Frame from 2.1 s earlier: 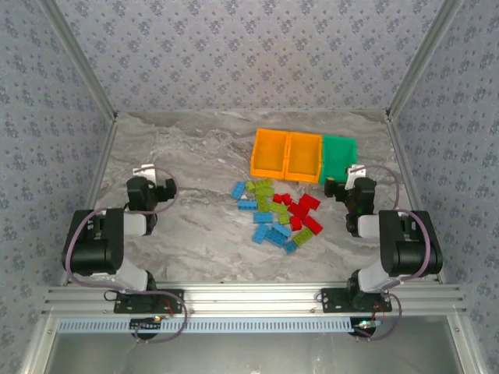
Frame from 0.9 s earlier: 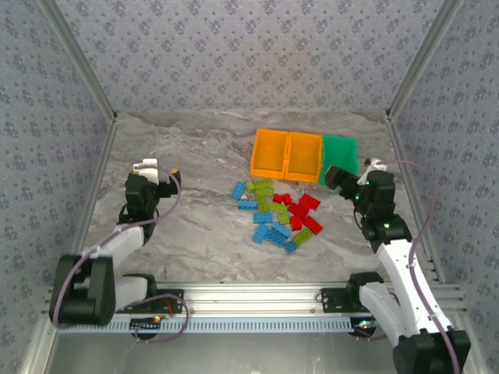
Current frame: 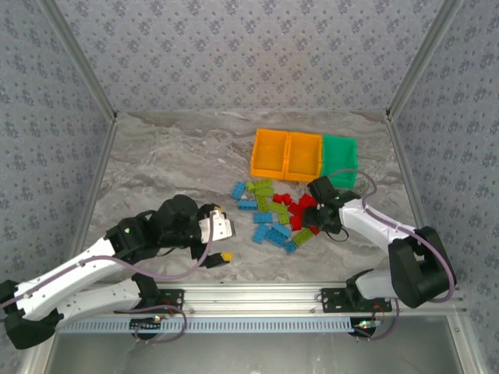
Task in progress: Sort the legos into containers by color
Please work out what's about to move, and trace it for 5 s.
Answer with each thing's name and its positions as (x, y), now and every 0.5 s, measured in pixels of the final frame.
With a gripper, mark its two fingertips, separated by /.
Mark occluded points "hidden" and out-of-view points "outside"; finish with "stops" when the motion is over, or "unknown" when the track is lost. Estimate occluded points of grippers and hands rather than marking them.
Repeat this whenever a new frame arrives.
red rectangular brick: (311, 226) (308, 223) (308, 222) (310, 221) hidden (332, 162) hidden (332, 161) stops
robot's left gripper: (225, 219)/(231, 252) (220, 225)/(224, 258) (218, 224)/(223, 257) (217, 223)/(222, 257) (209, 210)/(221, 243) (204, 203)/(222, 232) (199, 198)/(227, 197) (224, 193)/(246, 189) (231, 194)/(239, 194) (249, 158)/(257, 158) (263, 151)/(273, 153)
robot's right gripper: (307, 223)/(326, 226) (302, 218)/(319, 222) (300, 220)/(316, 224) (307, 219)/(313, 220) (339, 160)/(345, 162) (335, 152)/(346, 157) (288, 197)/(307, 198) (287, 222)/(309, 223) (292, 226)/(315, 228) (293, 221)/(317, 223) (300, 221)/(324, 225)

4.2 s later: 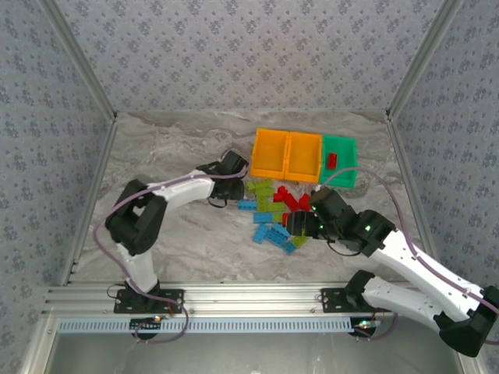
small lime green brick: (250, 186) (250, 186) (250, 186) (250, 186) hidden hidden hidden hidden (303, 164) stops
robot's left gripper: (231, 192)/(238, 192) (265, 142)/(272, 143) (262, 148)/(274, 150) (215, 157)/(229, 161) (197, 211)/(213, 234) (200, 211)/(215, 238) (199, 210)/(215, 238) (200, 210)/(216, 237) (207, 201)/(224, 220) (236, 198)/(249, 211) (244, 203)/(251, 212)
robot's right gripper: (291, 223)/(316, 225) (294, 220)/(318, 223) (299, 222)/(324, 226) (267, 209)/(292, 207) (241, 186)/(255, 179) (247, 187)/(251, 185) (275, 153)/(280, 152) (300, 157)/(307, 158) (299, 151)/(313, 152) (284, 215)/(303, 211) (286, 224)/(307, 221)

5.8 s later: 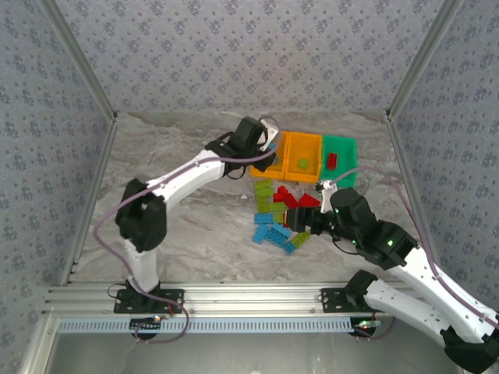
blue rectangular brick: (271, 148) (264, 154) (263, 157) (262, 159) stops
small red brick: (287, 221) (287, 221) (286, 220) (286, 220) (285, 220) hidden hidden hidden (339, 170) stops
robot's left gripper: (265, 153)/(270, 156) (265, 141)/(277, 146) (243, 165)/(255, 176) (211, 209)/(222, 232) (213, 212)/(223, 238) (212, 212)/(222, 238) (209, 211)/(220, 240) (208, 210)/(220, 240) (207, 200)/(227, 222) (237, 198)/(259, 200) (252, 202)/(267, 202)
robot's right gripper: (287, 213)/(307, 211) (291, 217)/(311, 217) (288, 222)/(311, 223) (284, 216)/(299, 218) (280, 217)/(297, 221) (281, 217)/(289, 219) (310, 178)/(318, 180) (334, 160)/(344, 163) (333, 151)/(349, 157) (289, 223)/(309, 221) (293, 226)/(314, 225)

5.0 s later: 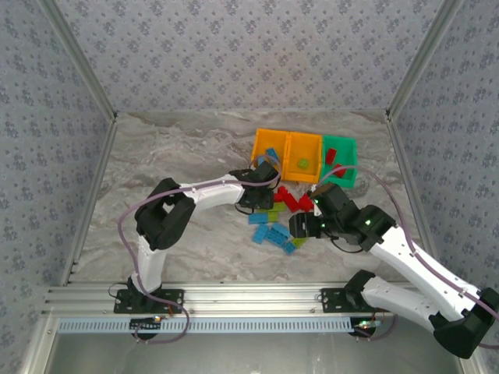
lime green rectangular brick: (262, 203) (259, 201) (301, 166) (308, 166) (309, 167) (309, 167) (309, 167) (309, 167) hidden hidden (309, 167)
blue rectangular brick: (281, 230) (281, 230) (281, 230) (281, 230) (281, 230) (281, 230) (281, 231) hidden hidden (275, 159) (277, 162)
blue rectangular brick: (260, 234) (260, 234) (260, 234) (260, 234) (260, 234) (260, 234) (260, 234) (248, 231) stops
blue rectangular brick: (276, 238) (276, 238) (276, 238) (276, 238) (276, 238) (276, 237) (276, 237) (260, 226) stops
robot's left gripper: (253, 202)/(267, 202) (256, 197)/(263, 198) (302, 147)/(309, 148) (305, 143)/(316, 148) (261, 161)/(273, 171) (211, 219)/(218, 254) (217, 229)/(220, 264) (216, 227)/(220, 263) (212, 220)/(219, 254) (213, 222)/(219, 256) (216, 223)/(221, 257)
robot's right gripper: (293, 226)/(314, 224) (294, 221)/(315, 221) (305, 213)/(326, 216) (307, 217)/(328, 221) (297, 220)/(319, 222) (274, 228)/(296, 223) (278, 228)/(290, 226) (285, 217)/(291, 216) (275, 152)/(281, 151) (270, 146)/(282, 144) (289, 200)/(309, 201)

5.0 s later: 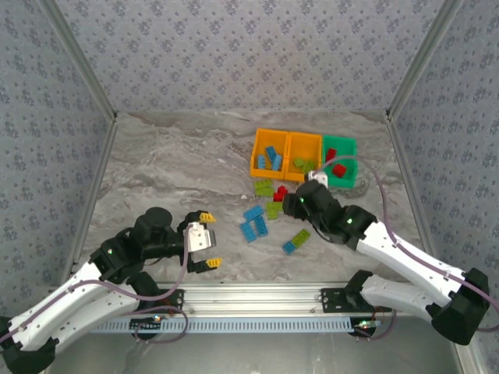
lime green rectangular brick: (300, 238) hidden hidden hidden hidden (304, 153) stops
red rectangular brick: hidden hidden (291, 203) (291, 203) (291, 203) hidden (292, 203) (292, 203) (318, 181) (335, 165) (336, 163)
robot's right gripper: (289, 198)/(309, 200) (294, 233)/(317, 241) (301, 234)/(311, 239) (304, 173)/(312, 175) (295, 148)/(308, 149) (292, 178)/(309, 177) (286, 207)/(300, 199) (287, 206)/(295, 201) (296, 183)/(304, 180) (340, 159)/(348, 160) (334, 145)/(351, 151)

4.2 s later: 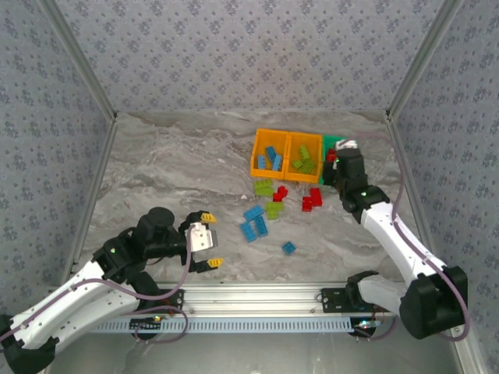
blue rectangular brick: (248, 231) (248, 231) (248, 231) (248, 231) hidden hidden hidden hidden hidden (267, 157) (267, 157)
small blue brick: (288, 248) (288, 248) (288, 248) (288, 248) (288, 248) (288, 248) (288, 248) (288, 248) (288, 248) (288, 245) (286, 232)
robot's left gripper: (217, 223)/(222, 257) (215, 222)/(222, 255) (214, 220)/(223, 253) (215, 208)/(240, 216) (227, 231)/(251, 229) (235, 232)/(253, 231) (234, 231)/(242, 231) (256, 166)/(264, 165) (263, 146)/(275, 147) (237, 162)/(251, 164) (215, 210)/(226, 241)
robot's right gripper: (328, 165)/(337, 165) (334, 146)/(346, 149) (330, 156)/(350, 164) (290, 216)/(312, 216) (294, 218)/(317, 218) (296, 218)/(320, 218) (292, 221)/(315, 221) (299, 220)/(321, 221) (304, 225)/(326, 227) (296, 231)/(320, 231) (282, 254)/(299, 247)

